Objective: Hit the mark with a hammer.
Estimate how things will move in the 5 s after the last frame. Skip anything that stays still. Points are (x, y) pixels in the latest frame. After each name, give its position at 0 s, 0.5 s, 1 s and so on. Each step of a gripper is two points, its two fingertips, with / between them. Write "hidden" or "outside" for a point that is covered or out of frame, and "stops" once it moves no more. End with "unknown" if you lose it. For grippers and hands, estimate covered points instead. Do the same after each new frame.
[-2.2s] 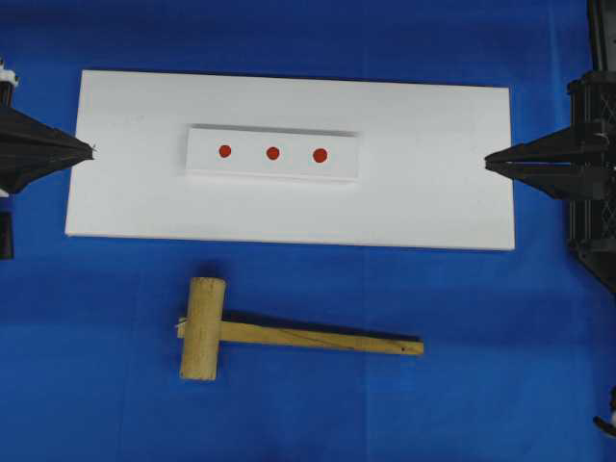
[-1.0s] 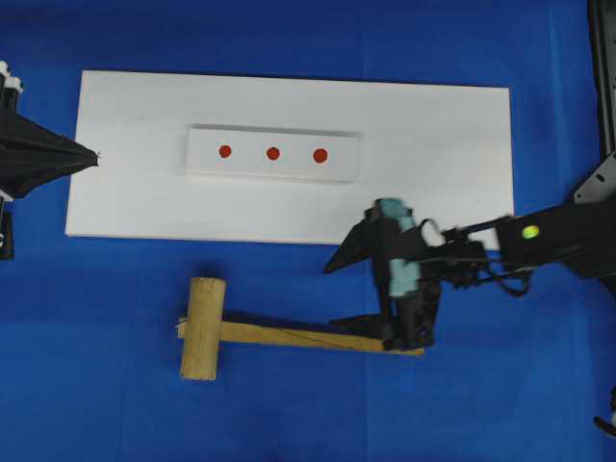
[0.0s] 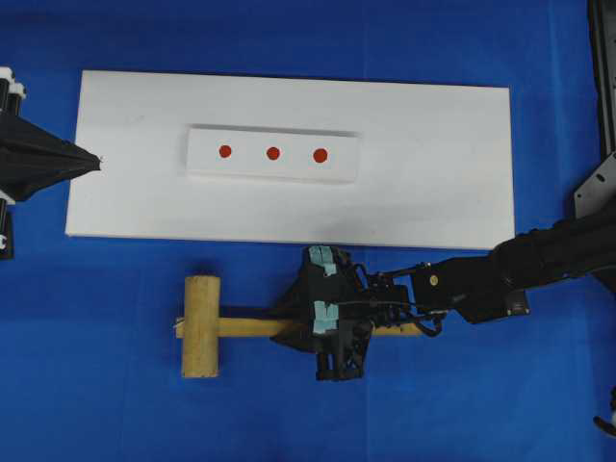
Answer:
wooden mallet: (298, 327) (306, 324) (315, 317) (314, 228) (312, 182) (302, 146) (291, 116) (290, 115) (290, 116) stops
robot's left gripper: (96, 156)/(95, 161) (95, 156)/(94, 161) (95, 156)/(94, 161) (95, 156)/(95, 161) (96, 156)/(95, 161) (96, 156)/(95, 161) (96, 156)/(95, 161) (101, 105)/(93, 175) (142, 94)/(140, 167) (207, 89)/(211, 160) (220, 108)/(223, 140)
robot's right gripper: (276, 340)/(277, 322) (274, 340)/(274, 330) (284, 327)/(283, 315) (276, 247)/(277, 236) (275, 183)/(277, 171) (270, 133)/(270, 120) (259, 117)/(258, 105) stops

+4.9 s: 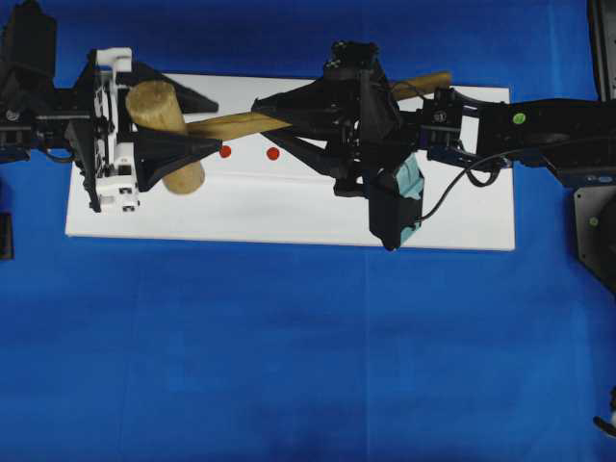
wooden mallet: (290, 119) (288, 122) (286, 125) (284, 146) (284, 147) (283, 146) (290, 149) (300, 153) (305, 148) (307, 136) (312, 129)
robot's left gripper: (220, 105)/(223, 141) (220, 107)/(223, 140) (220, 112)/(223, 148) (221, 132)/(221, 172) (221, 134)/(221, 173) (217, 131)/(218, 171) (217, 120)/(217, 181) (186, 107)/(188, 182) (99, 110)/(99, 186) (87, 114)/(86, 190) (87, 114)/(87, 190)
robot's right gripper: (260, 122)/(259, 110) (261, 123)/(260, 105) (270, 175)/(262, 91) (279, 183)/(275, 99) (286, 152)/(285, 138) (286, 150)/(286, 143) (286, 149)/(287, 143) (297, 157)/(298, 150) (317, 164)/(317, 157) (310, 137)/(311, 131) (309, 122)/(311, 116)

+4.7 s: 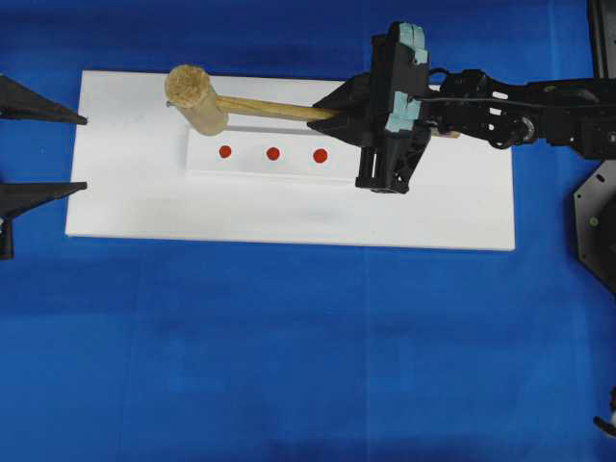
wooden mallet: (312, 113) (312, 141) (319, 139) (337, 140) (355, 141) (380, 137) (416, 132) (420, 147) (413, 141) (383, 142) (311, 153)
robot's right gripper: (311, 119)/(312, 114) (310, 147)/(311, 142) (320, 146)/(322, 141) (368, 134)/(369, 128) (367, 157)/(368, 152) (374, 145)/(376, 140) (418, 142)/(419, 137) (420, 171)/(421, 166) (415, 146)/(417, 141) (383, 152)/(384, 146) (301, 159)/(303, 153)

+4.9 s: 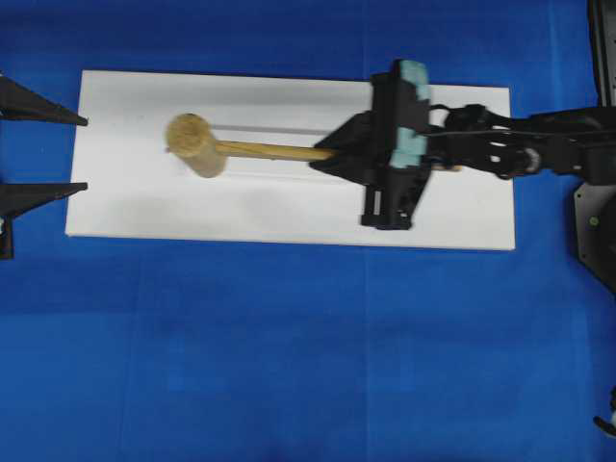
wooden mallet: (313, 153) (300, 155) (295, 157) (295, 157) (294, 158) (291, 162) (286, 165) (286, 161) (286, 172) stops
robot's left gripper: (87, 116)/(87, 191) (98, 116)/(98, 191) (184, 119)/(186, 195) (219, 115)/(223, 190) (221, 134)/(223, 172) (220, 136)/(221, 174) (217, 141)/(219, 176) (212, 143)/(219, 160) (211, 161)/(218, 169) (211, 171)/(218, 180) (210, 167)/(219, 175)
robot's right gripper: (313, 159)/(314, 154) (293, 161)/(294, 155) (293, 161)/(294, 155) (293, 164)/(294, 158) (294, 167)/(294, 161) (290, 181)/(295, 148) (286, 199)/(297, 128) (287, 200)/(295, 127) (288, 200)/(294, 126) (288, 175)/(288, 164) (289, 176)/(289, 166)

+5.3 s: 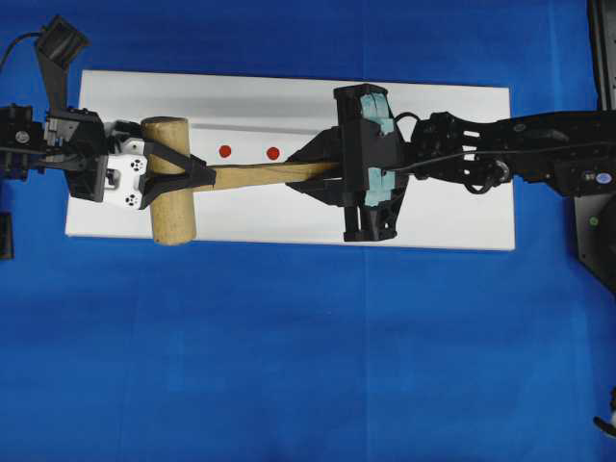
wooden mallet: (286, 175) (288, 176) (314, 178) (319, 205) (315, 277) (311, 314) (312, 331) (306, 334) (302, 328) stops
robot's left gripper: (209, 165)/(218, 173) (199, 160)/(216, 176) (139, 162)/(149, 179) (125, 158)/(132, 184) (127, 132)/(129, 193) (118, 129)/(119, 192) stops
robot's right gripper: (289, 176)/(289, 166) (289, 178)/(290, 169) (315, 183)/(316, 173) (320, 197)/(320, 187) (314, 287)/(315, 277) (309, 325)/(310, 316) (310, 340)/(311, 332) (306, 343)/(307, 334) (304, 334)/(306, 325) (297, 356)/(309, 295) (293, 352)/(300, 287)

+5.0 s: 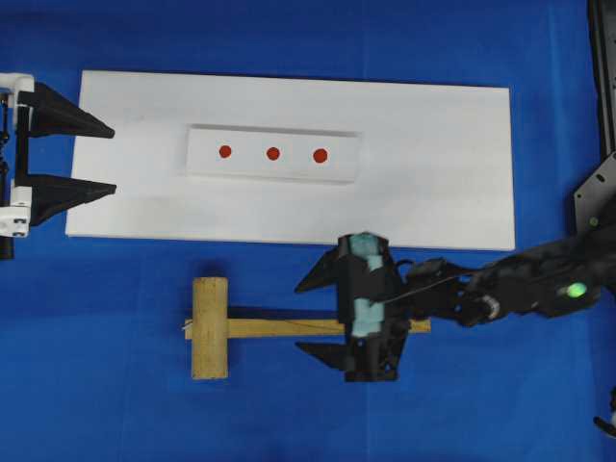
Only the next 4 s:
robot's left gripper: (117, 130)/(118, 192) (111, 126)/(111, 190) (98, 117)/(96, 188) (74, 125)/(72, 197) (72, 133)/(69, 201) (70, 137)/(66, 205) stops
robot's right gripper: (292, 352)/(299, 286) (334, 249)/(340, 178) (426, 194)/(430, 119) (493, 204)/(497, 135) (510, 208)/(513, 142) stops

